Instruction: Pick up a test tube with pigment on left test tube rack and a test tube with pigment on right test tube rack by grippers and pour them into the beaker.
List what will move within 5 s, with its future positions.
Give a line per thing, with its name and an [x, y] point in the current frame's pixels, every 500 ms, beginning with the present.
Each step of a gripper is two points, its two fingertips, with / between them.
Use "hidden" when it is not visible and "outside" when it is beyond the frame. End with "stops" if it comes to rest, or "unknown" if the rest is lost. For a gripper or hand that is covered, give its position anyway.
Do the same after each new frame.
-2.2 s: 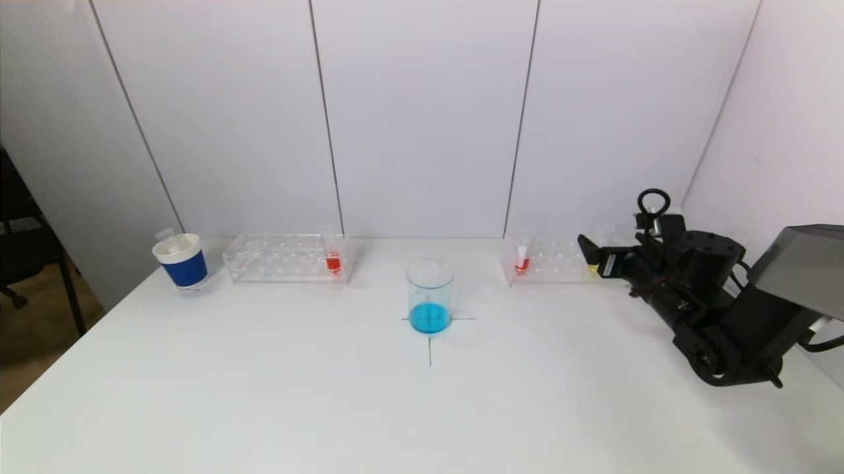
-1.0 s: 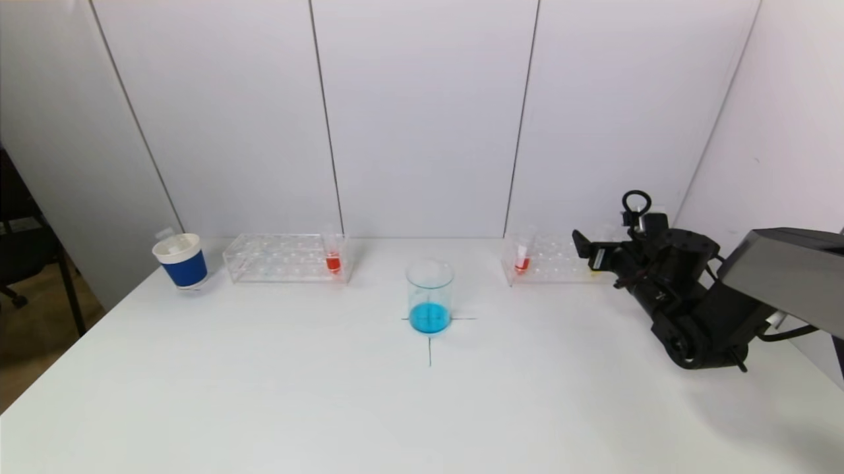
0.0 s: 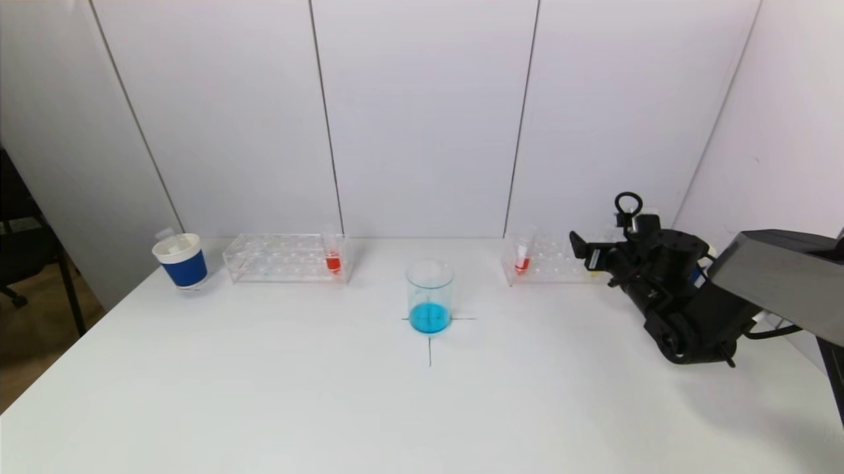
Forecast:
test tube with yellow pigment: [599, 252] [599, 252] [599, 252] [599, 252] [599, 252] [599, 252] [601, 248] [609, 226] [622, 176] [634, 126] [610, 100]
robot's right gripper: [579, 229]/[630, 232] [579, 229]/[629, 231] [578, 229]/[628, 232] [578, 230]/[627, 232] [593, 230]/[612, 231] [596, 230]/[609, 231] [596, 230]/[609, 230] [602, 212]/[616, 212] [619, 165]/[634, 166] [629, 104]/[645, 104] [602, 70]/[617, 69]

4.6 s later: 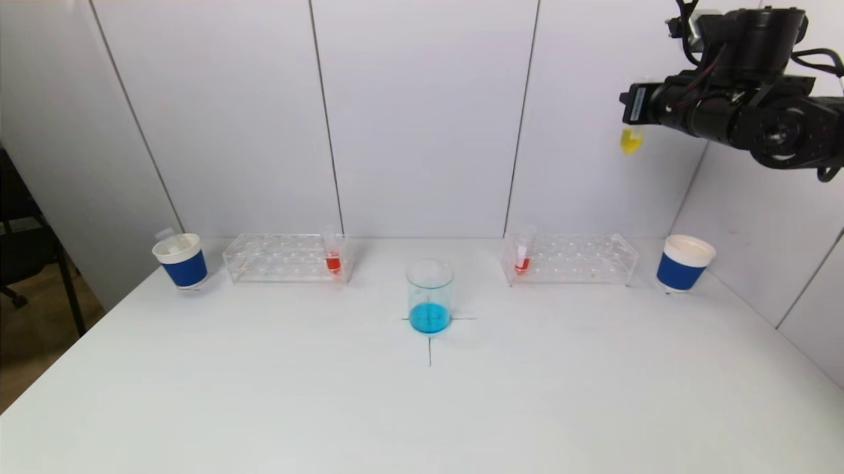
test tube with yellow pigment: [637, 116] [602, 98] [549, 105] [504, 147] [476, 168] [457, 180] [452, 201] [447, 223] [445, 232] stops
robot's right gripper: [629, 93]/[646, 93] [592, 70]/[605, 67] [538, 82]/[548, 73] [487, 135]/[494, 123] [460, 160]/[464, 145] [445, 177]/[448, 161] [437, 198]/[440, 182] [434, 224]/[435, 209] [433, 234]/[433, 219] stops

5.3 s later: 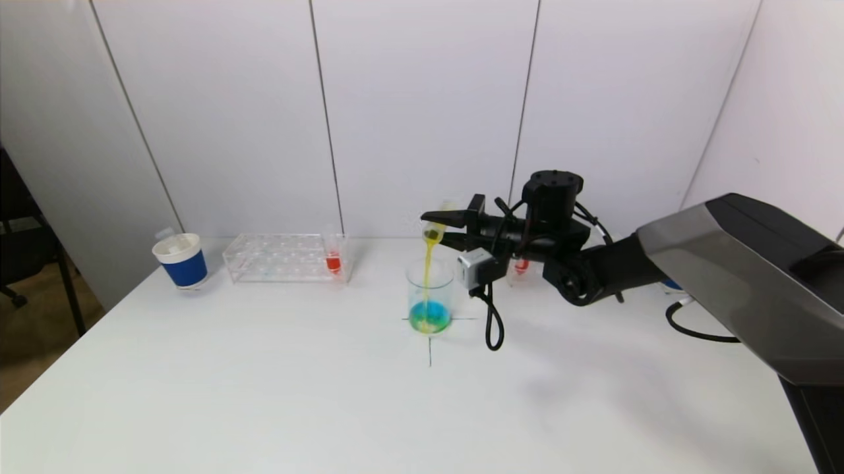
test tube with yellow pigment: [438, 222] [441, 217] [445, 210] [447, 205] [448, 207] [468, 181] [526, 133] [599, 118] [667, 128] [717, 149] [752, 171]
robot's right gripper: [425, 225]/[425, 212] [428, 219]/[428, 207] [432, 213]/[431, 202] [436, 206]/[434, 195] [435, 209]/[433, 198] [448, 187]/[451, 173] [506, 126]/[517, 114] [589, 92]/[603, 88] [664, 100]/[679, 98] [734, 119]/[750, 119] [747, 147]/[763, 148]

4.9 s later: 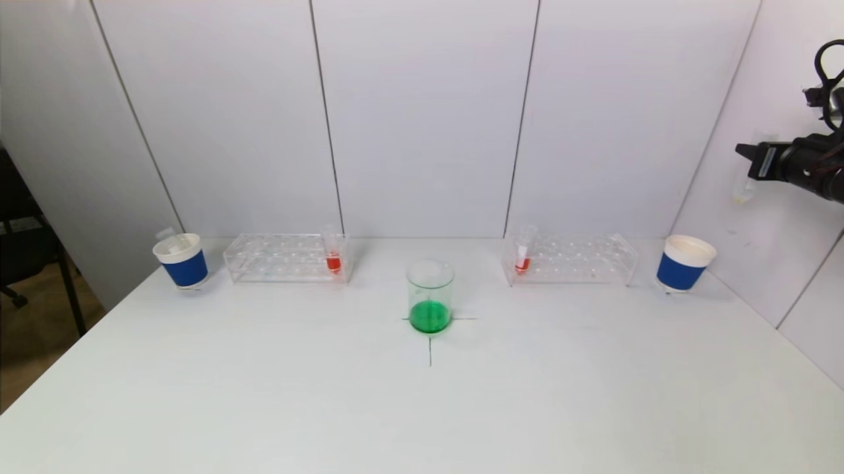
test tube with yellow pigment: [754, 169] [739, 187] [715, 205] [700, 219] [696, 231] [694, 239] [690, 245] [682, 253] [678, 256] stops
robot's right gripper: [748, 144]/[764, 144] [726, 167]/[741, 168] [703, 180]/[717, 180] [690, 193]/[704, 193] [689, 204]/[703, 204] [689, 213]/[703, 213] [689, 215]/[703, 215] [684, 215]/[707, 215] [672, 212]/[724, 213] [684, 184]/[741, 184] [699, 156]/[766, 154]

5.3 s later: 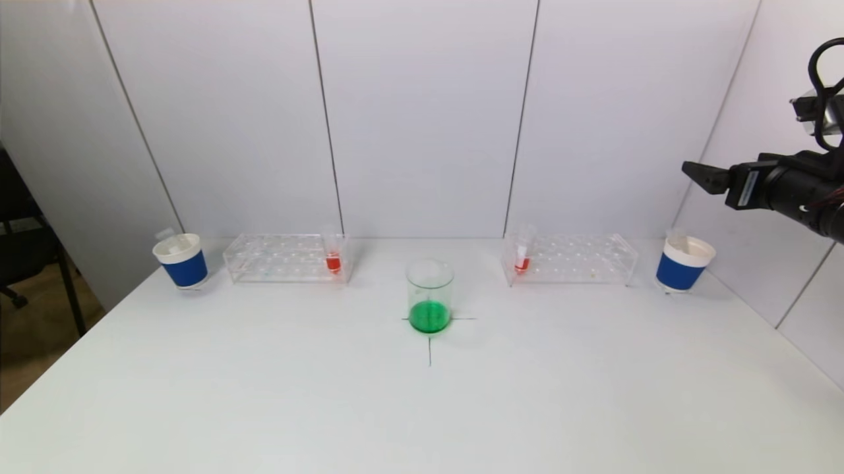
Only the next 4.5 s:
robot's right gripper: [694, 158]/[768, 154] [742, 201]/[838, 197] outside outside outside outside stops

